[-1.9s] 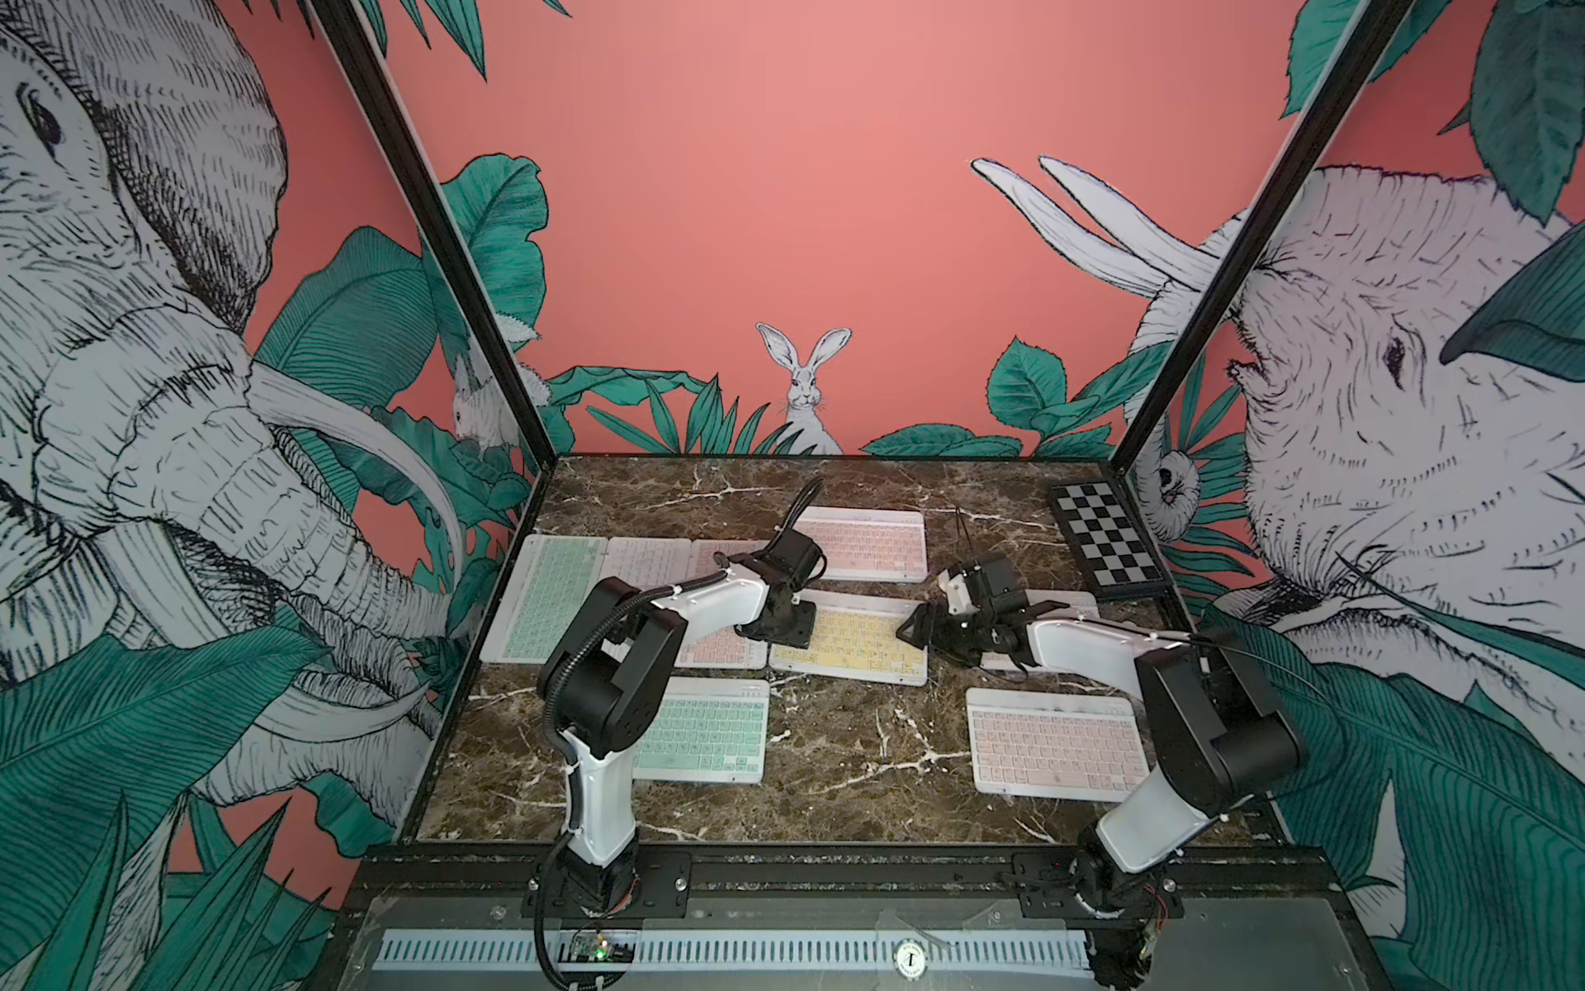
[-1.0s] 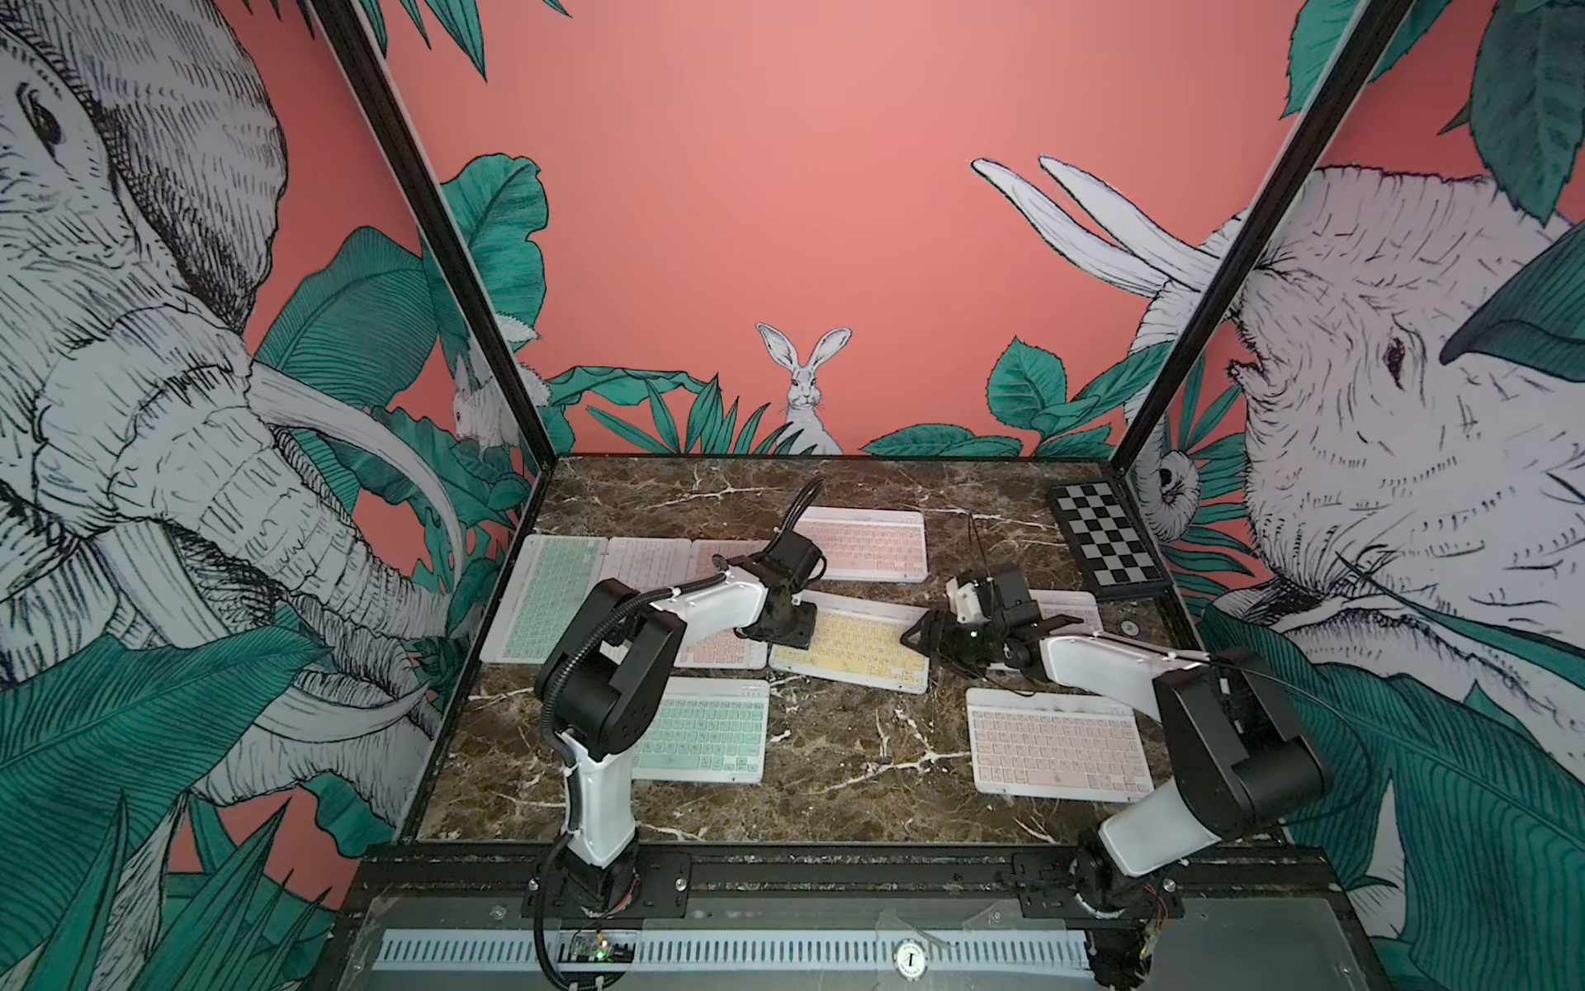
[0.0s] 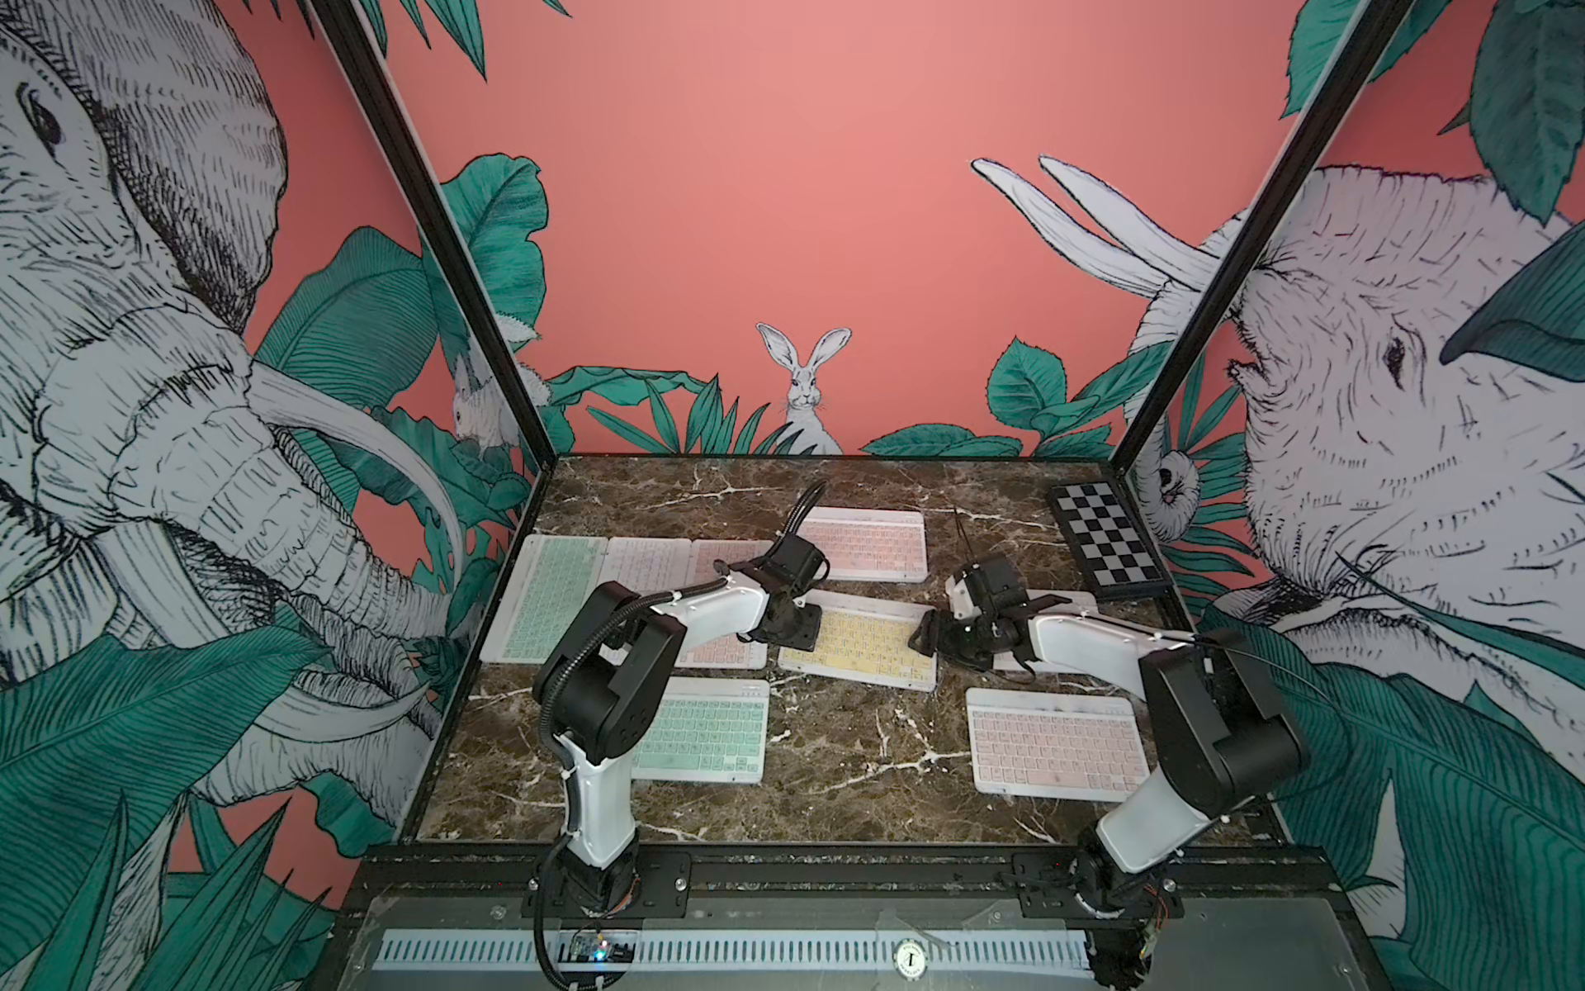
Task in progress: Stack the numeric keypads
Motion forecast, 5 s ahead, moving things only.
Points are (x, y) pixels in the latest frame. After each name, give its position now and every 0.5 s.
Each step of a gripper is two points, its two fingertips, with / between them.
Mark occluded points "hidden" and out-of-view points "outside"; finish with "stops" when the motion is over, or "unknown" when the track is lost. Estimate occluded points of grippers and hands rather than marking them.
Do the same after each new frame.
yellow keyboard: (859, 639) (853, 635) (852, 637) (852, 639) (852, 641) (854, 644) (862, 644) (863, 629) (860, 610) (854, 535) (859, 517)
robot's left gripper: (785, 633)/(813, 639) (780, 635)/(807, 641) (779, 635)/(806, 641) (779, 635)/(806, 641) (780, 637)/(806, 643) (780, 641)/(806, 647) (789, 647)/(815, 654) (789, 647)/(815, 653) (781, 628)/(809, 634) (750, 575)/(781, 576) (738, 566)/(770, 566)
robot's right gripper: (910, 645)/(942, 656) (898, 632)/(925, 647) (902, 632)/(925, 648) (904, 639)/(925, 655) (906, 642)/(925, 659) (909, 639)/(926, 657) (907, 637)/(926, 653) (909, 643)/(919, 652) (908, 627)/(909, 628) (903, 538)/(904, 539) (900, 513)/(901, 514)

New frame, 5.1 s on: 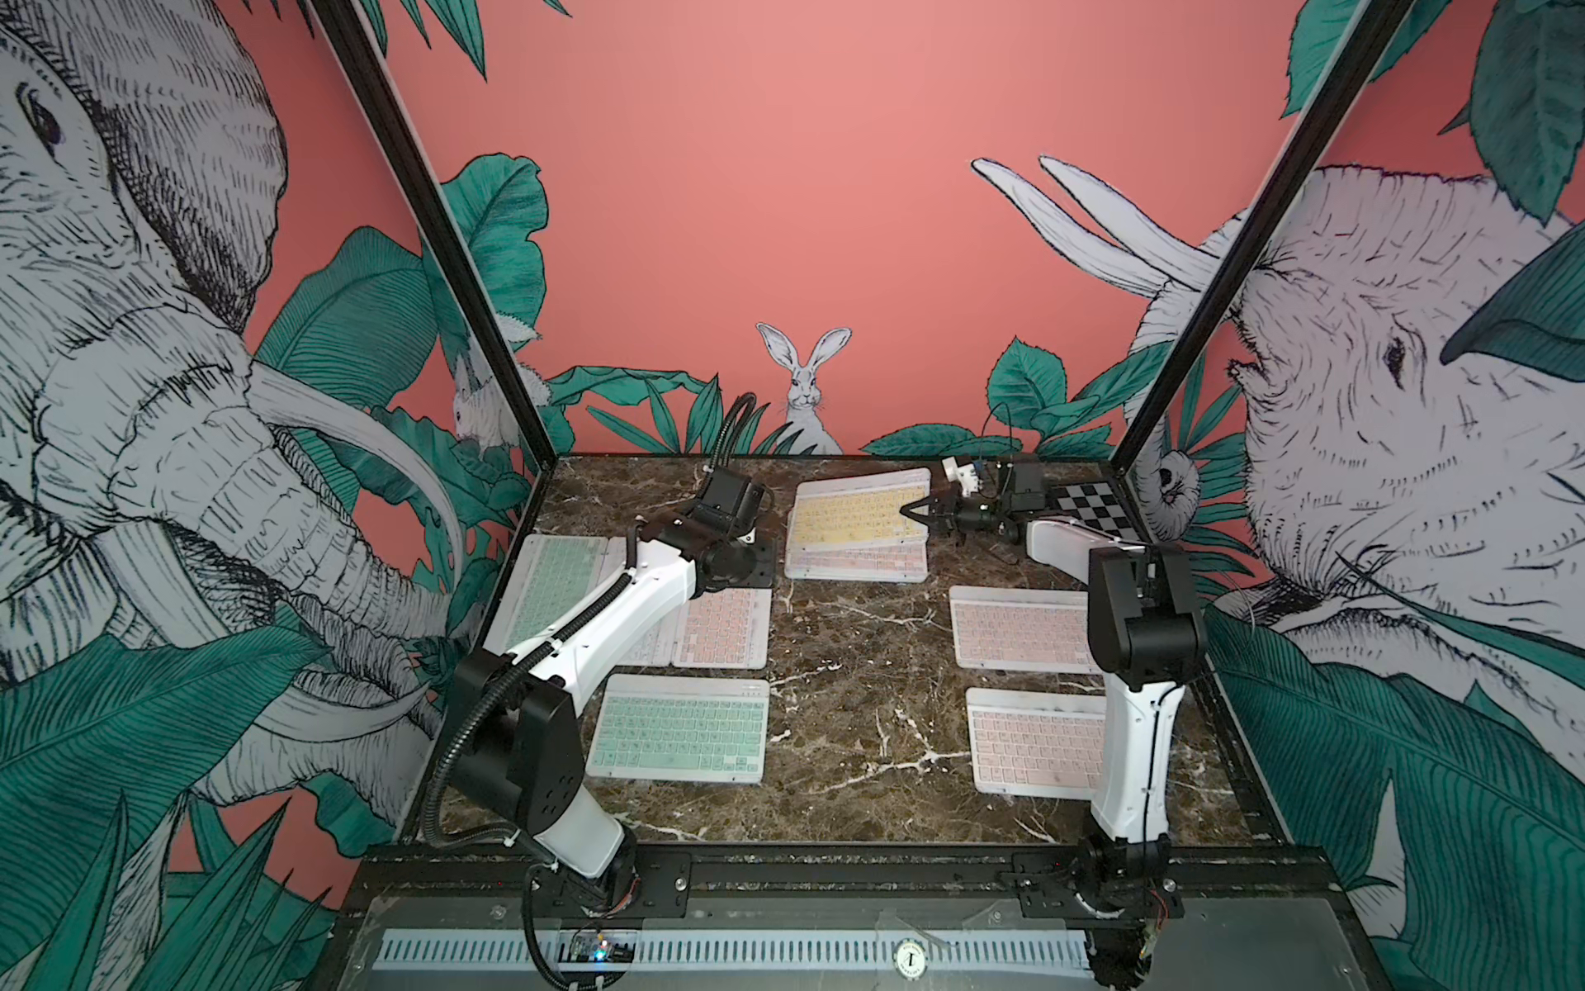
robot's left gripper: (738, 567)/(770, 567) (737, 570)/(769, 570) (737, 571)/(769, 571) (738, 575)/(770, 575) (739, 577)/(770, 578) (741, 578)/(772, 578) (743, 579)/(773, 579) (743, 583)/(773, 583) (751, 594)/(783, 596) (766, 608)/(797, 612) (766, 607)/(797, 611)
robot's right gripper: (900, 510)/(901, 511) (894, 516)/(894, 517) (898, 517)/(899, 518) (900, 529)/(901, 530) (901, 528)/(902, 529) (904, 531)/(909, 541) (909, 530)/(920, 546) (923, 532)/(940, 547) (969, 584)/(998, 597) (970, 638)/(1003, 645) (965, 631)/(999, 635)

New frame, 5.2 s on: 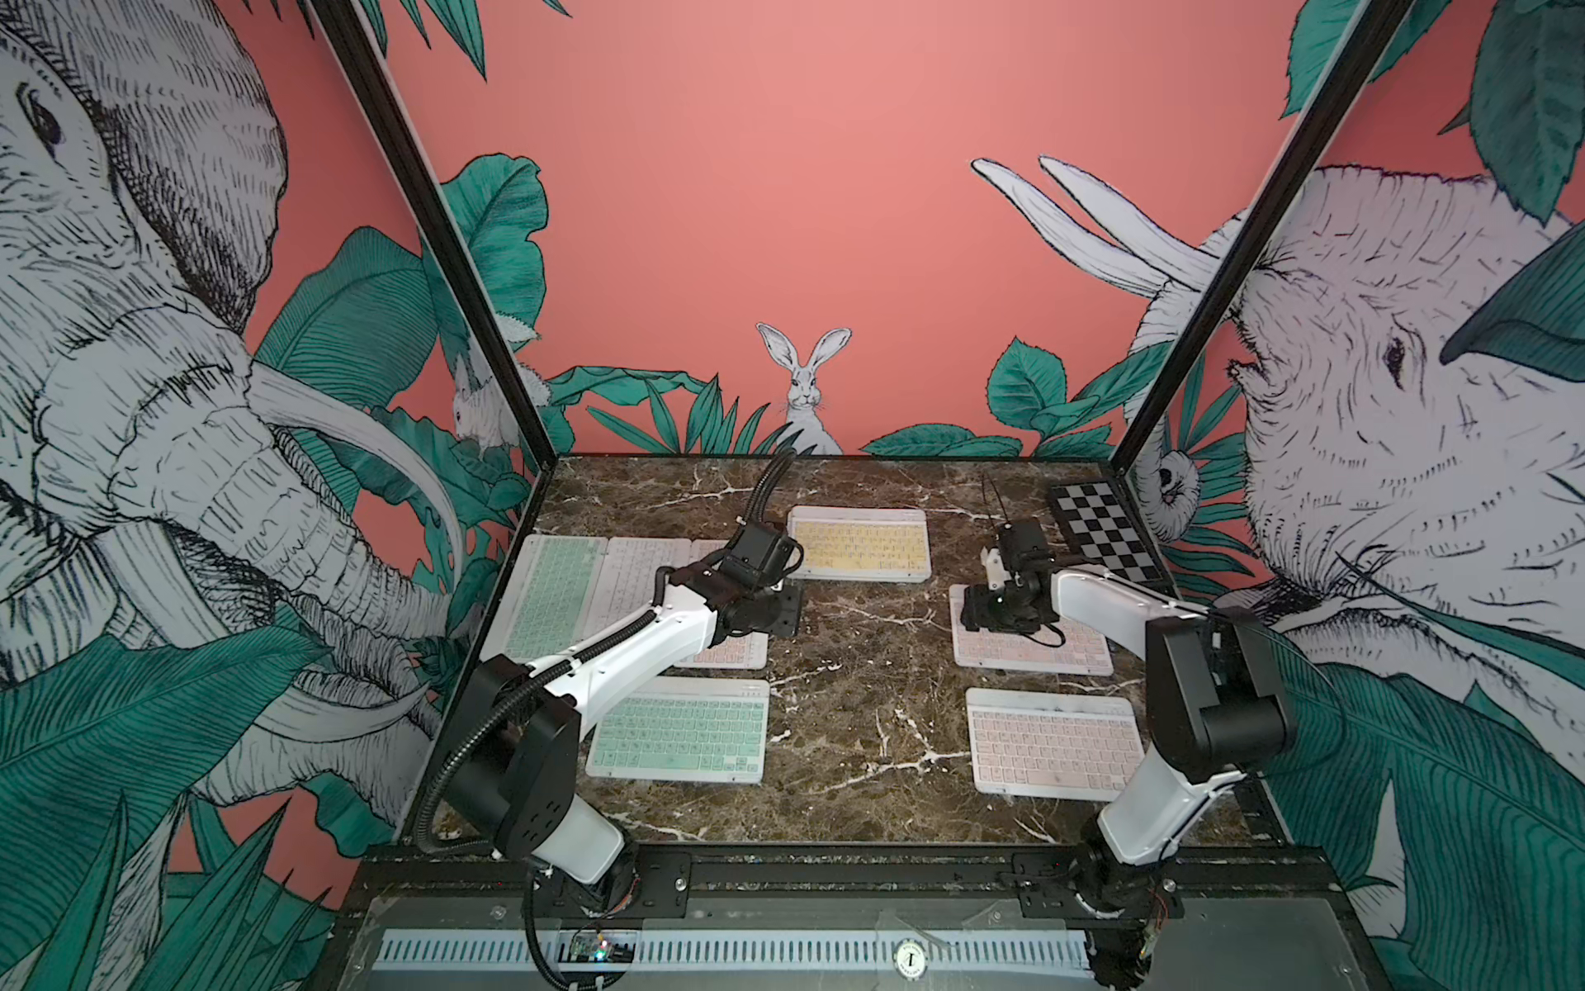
pink keyboard: (1030, 629) (1008, 631) (955, 638) (930, 641) (914, 644) (914, 644) (888, 644) (875, 644) stops
robot's left gripper: (766, 607)/(797, 611) (766, 606)/(796, 611) (762, 616)/(793, 620) (761, 623)/(792, 627) (774, 633)/(804, 638) (779, 637)/(809, 642) (780, 637)/(810, 641) (784, 637)/(813, 642) (786, 646)/(814, 651) (798, 648)/(826, 655) (799, 648)/(827, 655)
robot's right gripper: (962, 619)/(996, 622) (939, 625)/(972, 627) (884, 634)/(914, 639) (847, 635)/(877, 641) (954, 579)/(989, 583) (952, 620)/(986, 621) (923, 648)/(956, 648) stops

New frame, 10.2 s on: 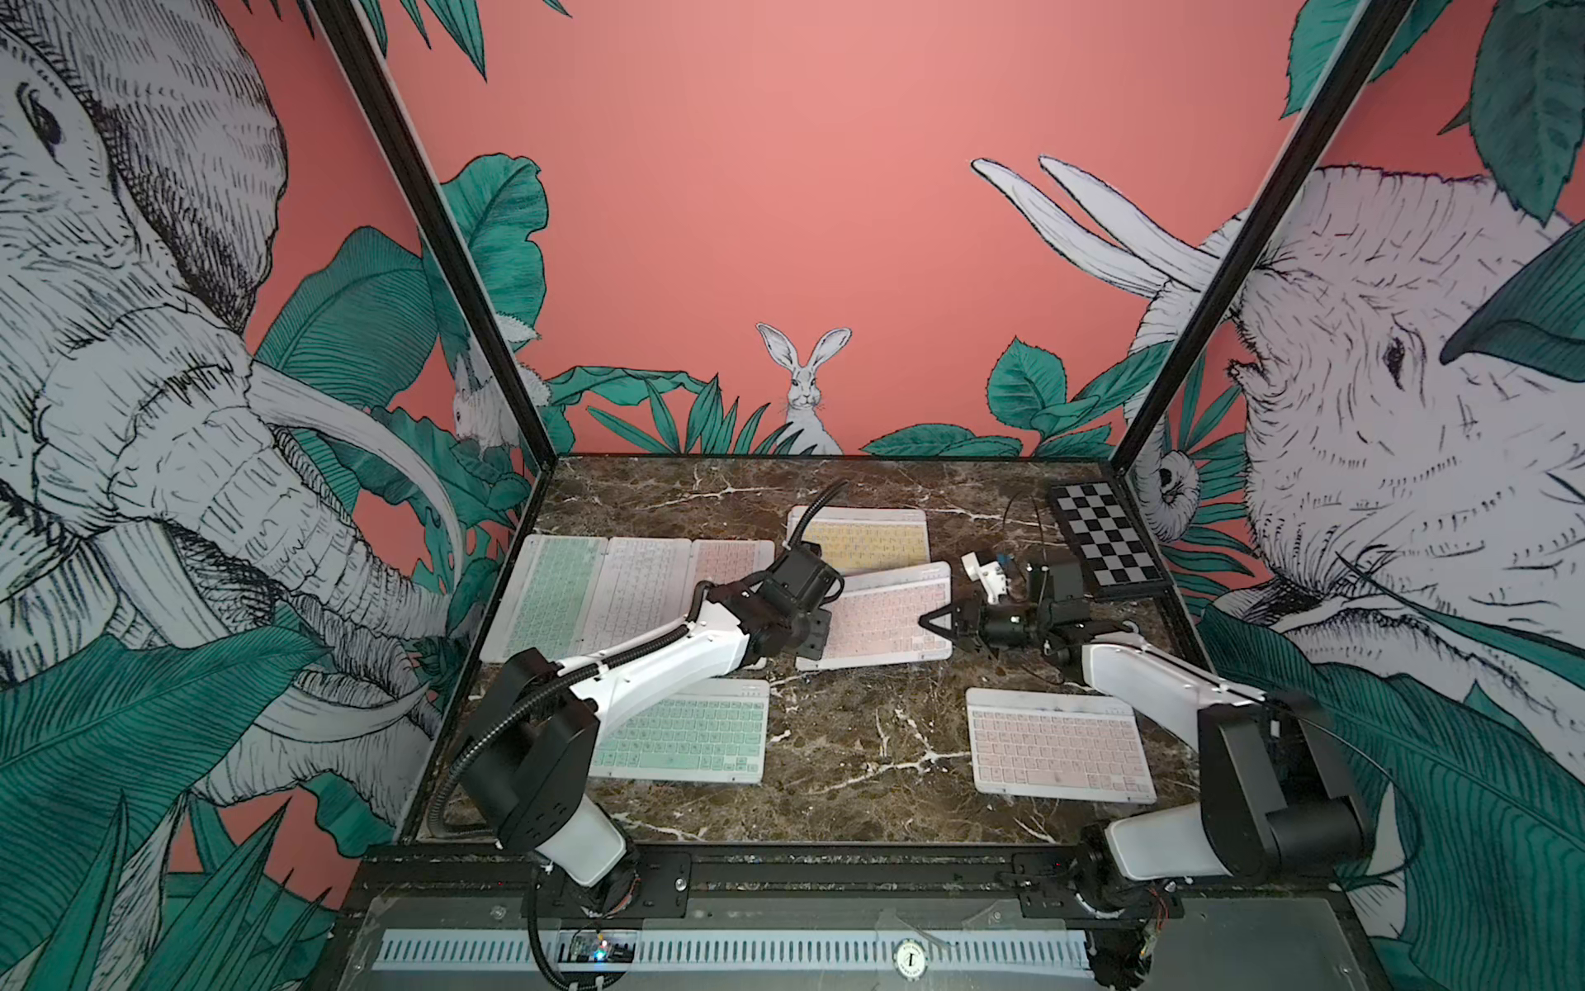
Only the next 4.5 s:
pink keyboard: (874, 617) (859, 545) (852, 513) (858, 515) (858, 524) (857, 528) stops
robot's left gripper: (788, 622)/(819, 631) (744, 593)/(778, 595) stops
robot's right gripper: (920, 622)/(921, 623) (908, 552)/(908, 553) (893, 516)/(894, 517) (900, 516)/(901, 517) (900, 521)/(900, 522) (902, 530)/(902, 531) (904, 532)/(904, 533) (907, 534)/(910, 541) (911, 539)/(918, 551) (917, 538)/(928, 552)

